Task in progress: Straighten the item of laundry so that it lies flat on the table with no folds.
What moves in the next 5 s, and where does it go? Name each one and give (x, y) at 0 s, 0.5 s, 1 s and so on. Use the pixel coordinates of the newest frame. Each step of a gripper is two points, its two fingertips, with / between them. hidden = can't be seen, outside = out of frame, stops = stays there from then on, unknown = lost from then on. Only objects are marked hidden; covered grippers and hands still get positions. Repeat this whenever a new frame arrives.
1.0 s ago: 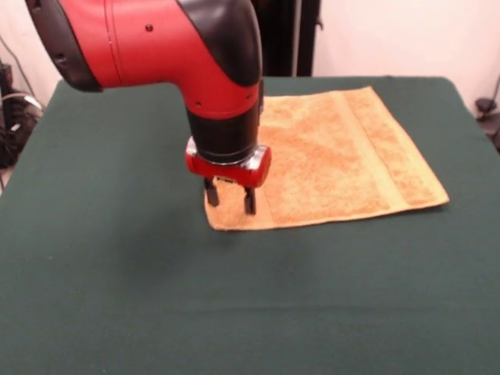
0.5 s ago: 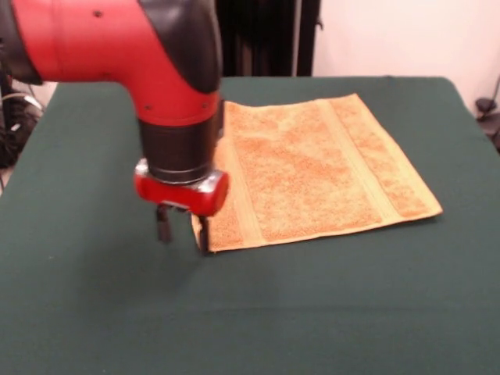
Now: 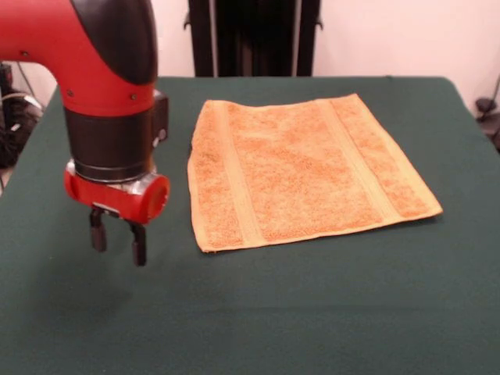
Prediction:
gripper: (129, 261)/(101, 249) (95, 243)/(64, 230) (104, 204)/(72, 192) (152, 168)/(119, 159) (227, 156)/(194, 149) (295, 157)/(262, 152) (336, 158)/(304, 154) (359, 168)/(329, 163) (376, 186)/(349, 179) (374, 192)/(348, 183) (374, 195)/(349, 184)

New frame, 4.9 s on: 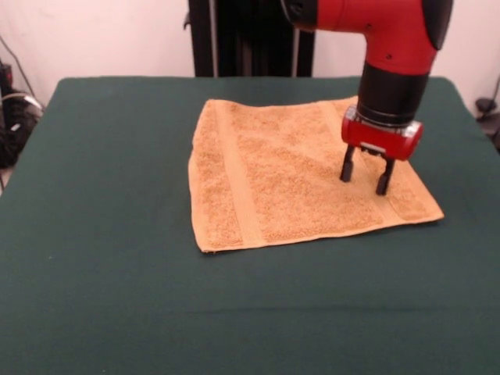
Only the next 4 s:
orange towel: (301, 173) (302, 173) (305, 174) (313, 177) (329, 182) (338, 185) (369, 192) (394, 198) (398, 199)
gripper: (374, 194)/(348, 184) (375, 196)/(350, 184) (377, 199)/(353, 186) (384, 203)/(360, 189) (404, 210)/(380, 196) (408, 213)/(385, 198) (446, 218)/(421, 203) (498, 218)/(469, 205) (437, 195)/(411, 181)

